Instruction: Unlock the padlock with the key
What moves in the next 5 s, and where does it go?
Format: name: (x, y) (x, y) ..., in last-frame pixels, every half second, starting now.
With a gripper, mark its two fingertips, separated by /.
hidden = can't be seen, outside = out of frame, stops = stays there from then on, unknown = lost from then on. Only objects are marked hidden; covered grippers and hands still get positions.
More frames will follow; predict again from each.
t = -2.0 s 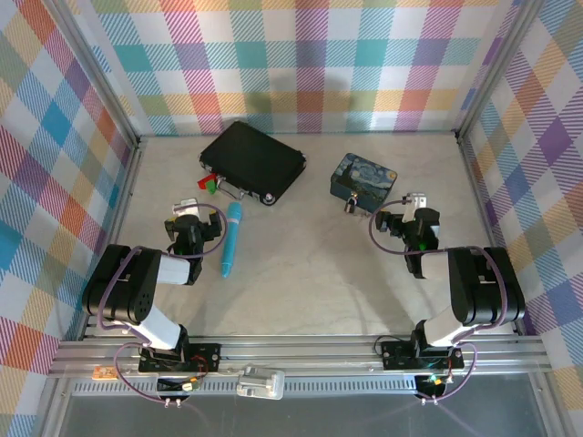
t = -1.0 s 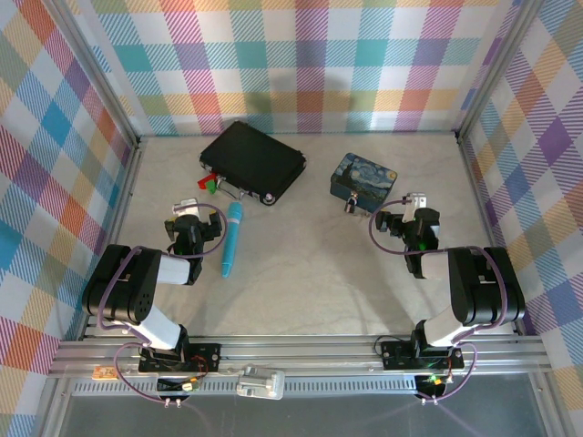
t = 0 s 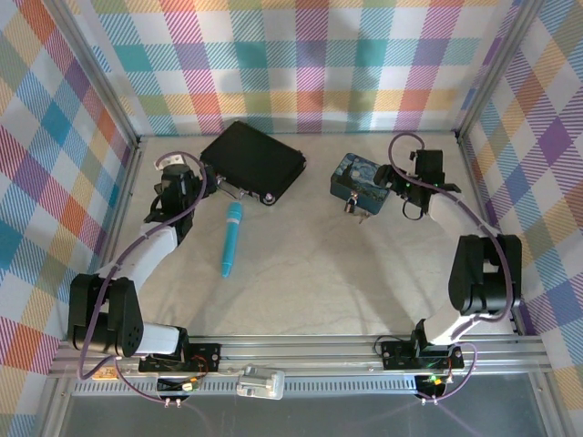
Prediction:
Starry Night tin box: (363, 182) (363, 182) (353, 186) (322, 209) (312, 216) stops
small metal padlock: (351, 205) (351, 205) (347, 209) (328, 234) (321, 241) stops
small keys on a ring: (363, 216) (363, 216) (364, 217) (362, 225) (362, 225) (362, 225) (362, 226) (362, 227) (361, 227) (360, 226) (357, 217)
robot's left gripper: (172, 182)/(203, 171) (190, 195)/(217, 180) (221, 203)/(247, 192) (253, 208)/(279, 201) (243, 203)/(270, 193) (236, 203)/(263, 190) (236, 205)/(262, 191) (236, 204)/(262, 190) (239, 205)/(264, 190) (266, 199)/(285, 186) (305, 190)/(317, 180)
robot's right gripper: (381, 177)/(407, 190) (372, 179)/(394, 190) (367, 185)/(380, 188) (337, 203)/(346, 201) (337, 202)/(357, 202) (360, 218)/(380, 222) (356, 221)/(371, 225) (366, 224)/(371, 226) (366, 228)/(367, 228) (356, 218)/(357, 218) (341, 207)/(342, 207)

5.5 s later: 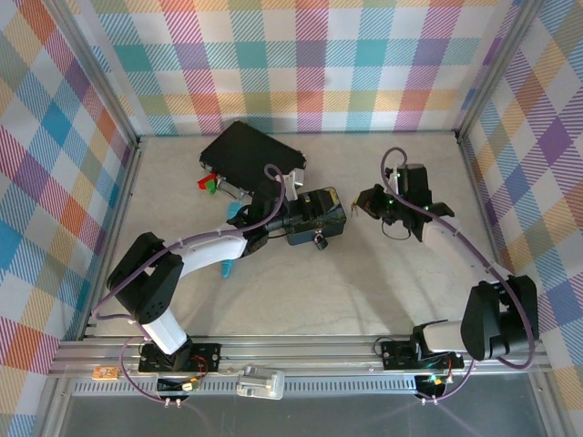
small keys on a ring: (353, 208) (353, 207) (350, 205) (349, 206) (351, 212) (354, 222) (358, 233) (359, 237) hidden hidden (355, 245)
robot's left gripper: (324, 205)/(335, 199) (333, 207)/(345, 205) (341, 217)/(349, 219) (344, 217)/(350, 219) (346, 218)/(348, 220) (347, 218)/(347, 218) (336, 214)/(336, 215) (308, 218)/(308, 218) (291, 214)/(300, 212) (287, 211)/(296, 208) (282, 209)/(291, 206)
robot's right gripper: (357, 201)/(357, 201) (358, 199)/(358, 199) (354, 197)/(354, 198) (354, 200)/(355, 200) (356, 203)/(356, 203) (356, 203)/(356, 203) (358, 203)/(368, 207) (360, 227)/(373, 231) (350, 233)/(362, 233) (350, 234)/(364, 233) (355, 237)/(359, 236)

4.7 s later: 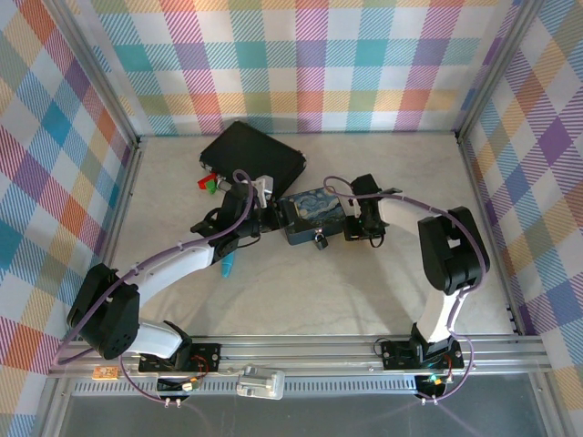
small keys on a ring: hidden (356, 245) (358, 248) (359, 249) (360, 249) hidden (357, 249) (354, 239) (344, 234) hidden hidden
robot's left gripper: (286, 211)/(296, 208) (280, 209)/(289, 206) (280, 216)/(289, 212) (295, 219)/(301, 217) (299, 222)/(305, 221) (297, 221)/(304, 220) (294, 220)/(301, 218) (307, 220)/(313, 218) (318, 222)/(325, 216) (302, 225)/(311, 217) (294, 227)/(304, 220)
robot's right gripper: (350, 237)/(363, 236) (358, 238)/(359, 238) (361, 237)/(361, 237) (357, 236)/(357, 236) (359, 244)/(372, 246) (357, 252)/(367, 254) (361, 248)/(363, 249) (356, 232)/(356, 232) (346, 231)/(346, 231) (356, 270)/(356, 270) (361, 272)/(374, 275)

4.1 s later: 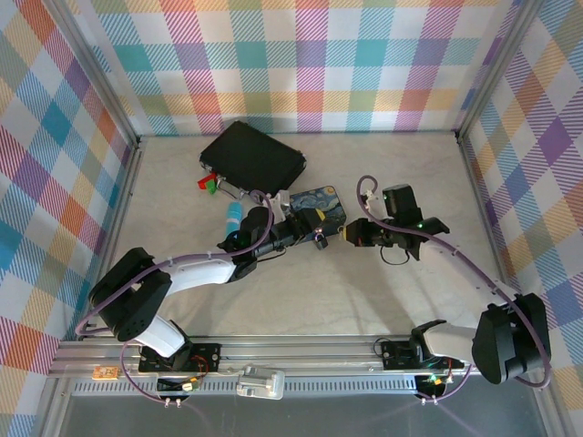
small keys on a ring: (342, 233) hidden hidden hidden hidden hidden hidden (355, 267) (353, 259) (347, 248) (332, 228)
robot's left gripper: (316, 222)/(324, 216) (300, 225)/(309, 218) (292, 227)/(303, 221) (287, 226)/(298, 219) (280, 227)/(295, 219) (271, 227)/(285, 218) (267, 228)/(277, 223) (271, 230)/(281, 225) (272, 231)/(282, 226) (298, 230)/(306, 226) (320, 226)/(325, 223)
robot's right gripper: (345, 234)/(345, 234) (358, 271)/(363, 273) (358, 272)/(371, 275) (356, 280)/(370, 281) (358, 278)/(370, 279) (360, 266)/(362, 266) (356, 262)/(369, 262) (354, 260)/(363, 260) (359, 256)/(359, 256) (352, 235)/(352, 235) (337, 214)/(337, 214)

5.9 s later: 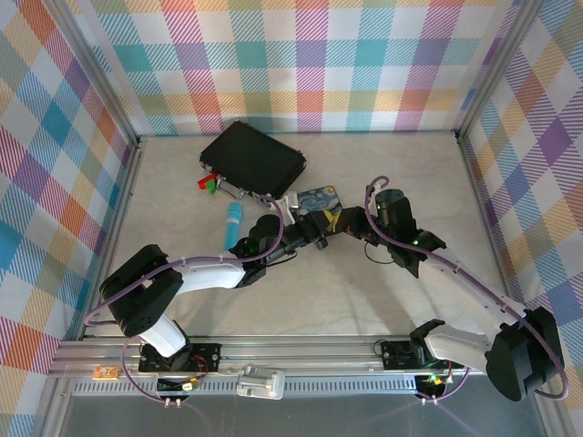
small keys on a ring: (332, 229) (332, 229) (332, 228) (333, 228) (331, 229) (326, 234) (326, 243) (327, 245) (327, 241) (322, 231) (319, 228)
robot's left gripper: (327, 218)/(331, 215) (330, 222)/(334, 218) (331, 225)/(333, 222) (332, 223)/(332, 223) (323, 220)/(323, 220) (321, 233)/(321, 233) (322, 239)/(323, 239) (322, 239)/(322, 239) (289, 222)/(305, 215) (309, 225)/(317, 211) (312, 223)/(316, 211)
robot's right gripper: (338, 216)/(339, 216) (339, 217)/(339, 217) (340, 217)/(340, 217) (340, 216)/(340, 216) (349, 221)/(363, 222) (337, 234)/(342, 231) (330, 240)/(333, 238) (328, 242)/(328, 242) (333, 237)/(333, 237) (327, 228)/(327, 228) (325, 224)/(325, 224)

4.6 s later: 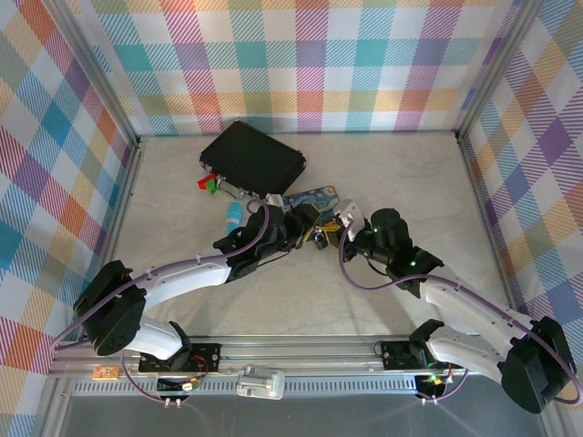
small keys on a ring: (321, 229) (319, 228) (318, 229) (317, 227) (316, 221) (315, 215) stops
robot's left gripper: (311, 226)/(319, 213) (313, 222)/(316, 212) (316, 218)/(317, 216) (315, 210)/(316, 210) (323, 198)/(323, 198) (317, 191)/(317, 191) stops
robot's right gripper: (327, 228)/(327, 227) (323, 224)/(324, 224) (321, 223)/(321, 223) (322, 227)/(331, 217) (338, 209)/(351, 206) (328, 206)/(332, 204) (322, 207)/(324, 204) stops

